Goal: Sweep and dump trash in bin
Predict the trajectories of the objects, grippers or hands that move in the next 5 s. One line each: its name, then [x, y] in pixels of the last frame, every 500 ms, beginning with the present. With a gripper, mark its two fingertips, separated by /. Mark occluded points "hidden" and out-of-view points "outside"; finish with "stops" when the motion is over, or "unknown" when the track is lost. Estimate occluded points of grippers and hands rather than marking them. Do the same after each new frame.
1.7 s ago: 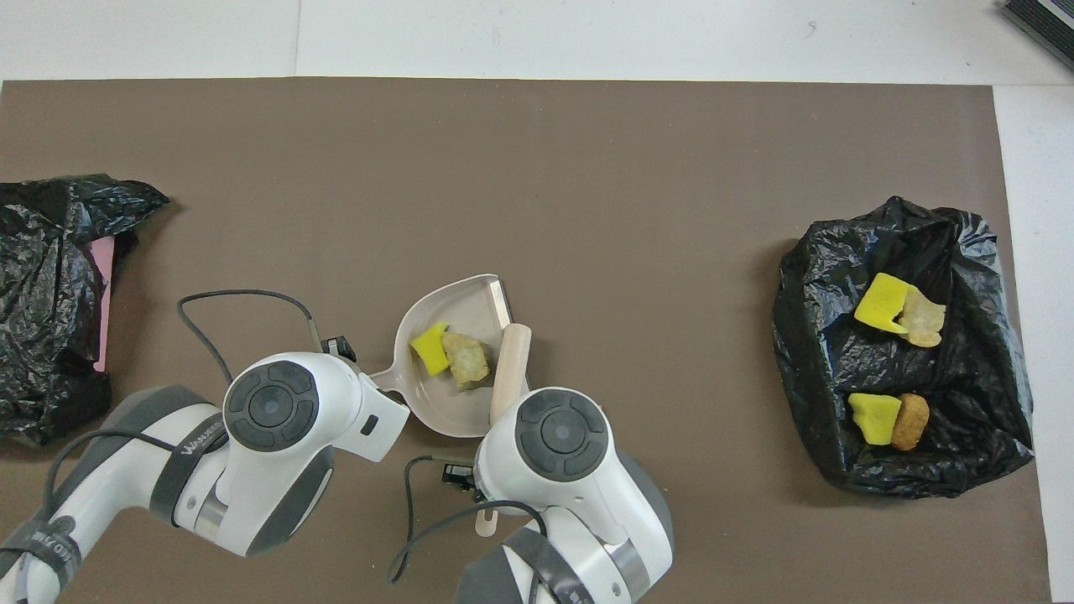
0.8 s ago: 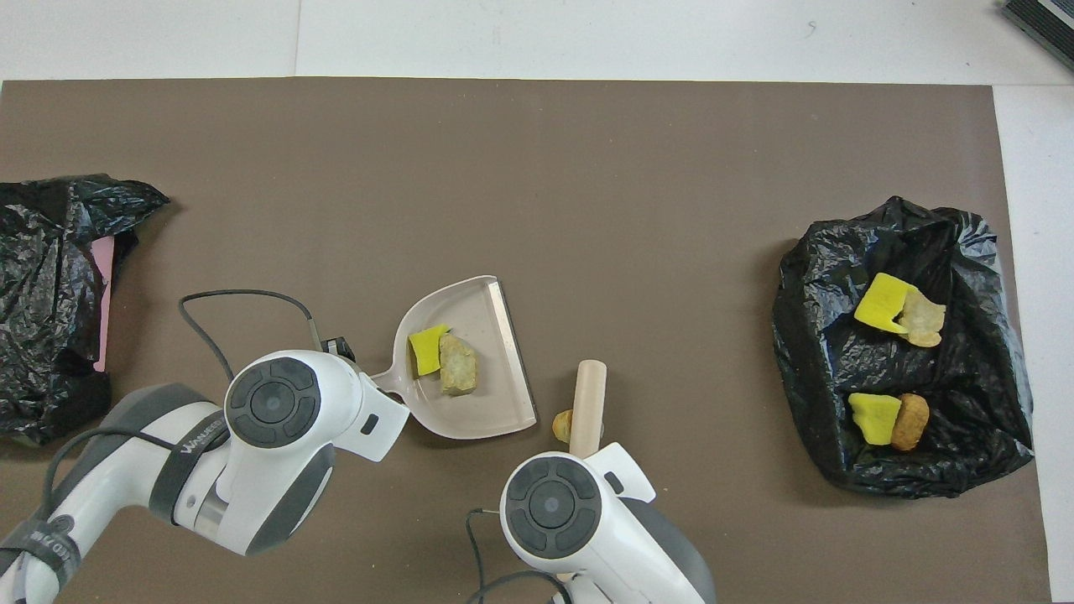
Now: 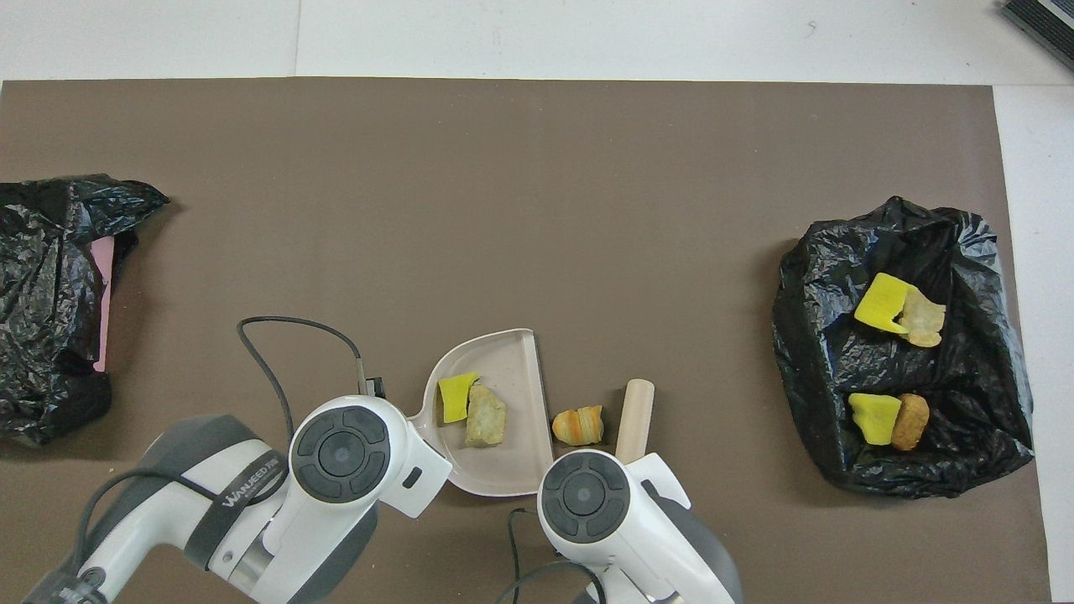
beige dustpan: [472, 413] [469, 414] [462, 392] [448, 364] [428, 332] [388, 294] [287, 259] [155, 265] [48, 288] [7, 297] hidden
beige hand brush: [623, 476] [571, 470] [520, 450] [513, 436] [528, 440] [540, 470] [522, 517] [517, 535] stops
yellow sponge piece: [456, 396] [453, 397] [443, 377] [432, 351] [413, 319] [376, 280] [282, 244] [153, 247] [43, 266] [0, 273] hidden
pale greenish food chunk: [483, 416] [481, 417] [474, 394] [460, 368] [439, 336] [400, 298] [305, 265] [169, 270] [50, 291] [3, 299] hidden
small striped croissant: [577, 426] [559, 420] hidden [493, 369] [478, 352] [439, 318] [341, 287] [201, 295] [78, 321] [33, 320] [45, 269]
robot's left gripper: [383, 442]/[381, 419] [380, 448]/[377, 425] [374, 425]/[371, 403] [360, 393]/[356, 371] [345, 373]/[341, 351] [290, 314]/[288, 292] [169, 280]/[168, 256] [18, 299]/[18, 274] outside outside outside
robot's right gripper: [623, 545]/[605, 540] [572, 543]/[554, 539] [524, 528]/[504, 526] [506, 515]/[485, 514] [546, 514]/[525, 514] [560, 555]/[539, 556] outside outside outside outside [541, 575]/[483, 570]

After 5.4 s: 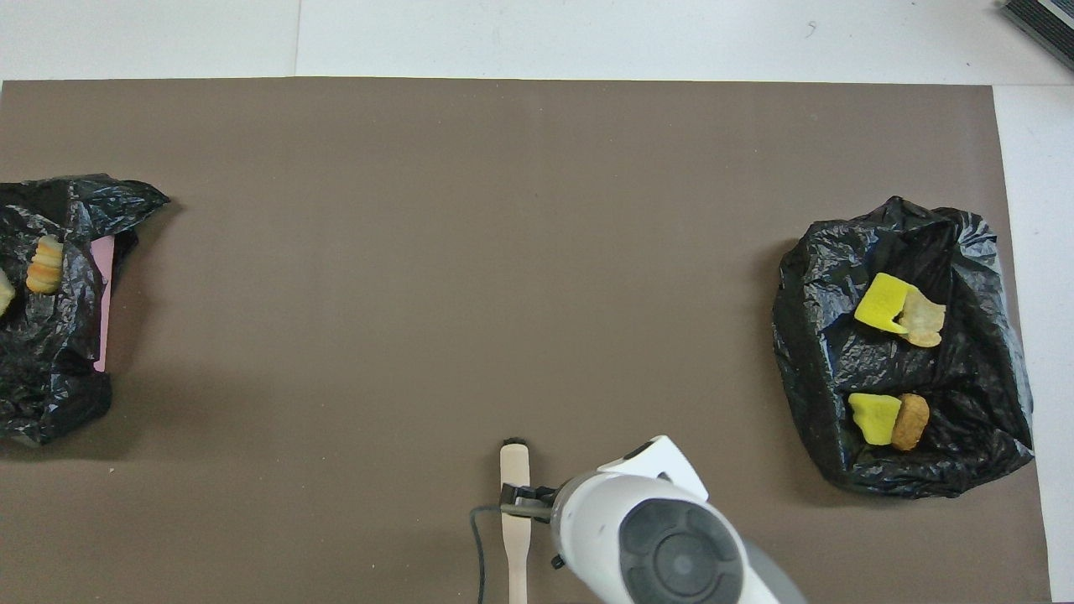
beige dustpan: hidden hidden hidden [14, 295] [66, 284] [178, 285] [351, 286] [452, 280] [510, 285] [524, 289] [524, 289]
robot's left gripper: outside outside outside outside outside [173, 360]/[151, 342] [337, 358]/[314, 346] [465, 348]/[442, 342] [524, 353]/[500, 351] [492, 304]/[427, 307] [348, 234]/[281, 236]
robot's right gripper: [628, 482]/[553, 466] [802, 363]/[718, 342] [932, 330]/[837, 303] [969, 312]/[872, 288] [974, 306]/[876, 282] [987, 303]/[889, 284] stops

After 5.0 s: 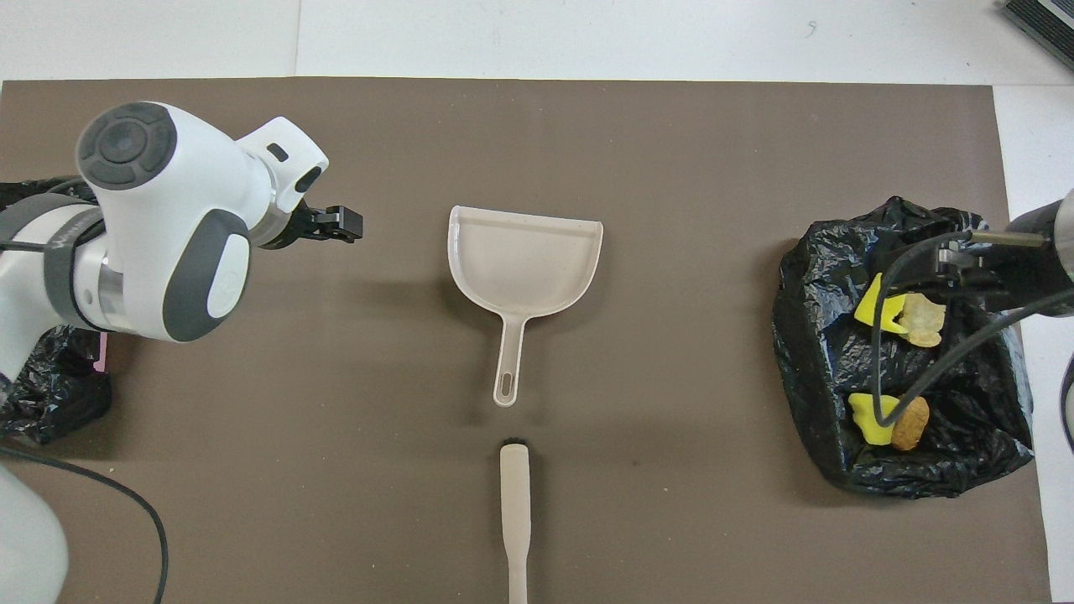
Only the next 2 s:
robot's left gripper: [350, 235]/[284, 237] [242, 220]/[170, 215] [154, 248]/[68, 248] [104, 295]/[5, 296] [98, 304]/outside

